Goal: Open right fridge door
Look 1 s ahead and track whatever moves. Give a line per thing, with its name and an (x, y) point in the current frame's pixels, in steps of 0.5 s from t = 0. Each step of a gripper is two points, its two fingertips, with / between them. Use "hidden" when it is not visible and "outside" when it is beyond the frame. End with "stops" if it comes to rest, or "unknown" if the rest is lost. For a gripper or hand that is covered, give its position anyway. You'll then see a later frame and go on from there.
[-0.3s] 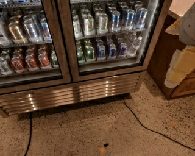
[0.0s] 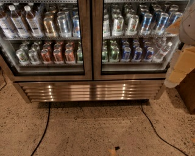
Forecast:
robot gripper: (167, 86)/(166, 31) (174, 140)/(172, 84) (171, 139)/(171, 97)

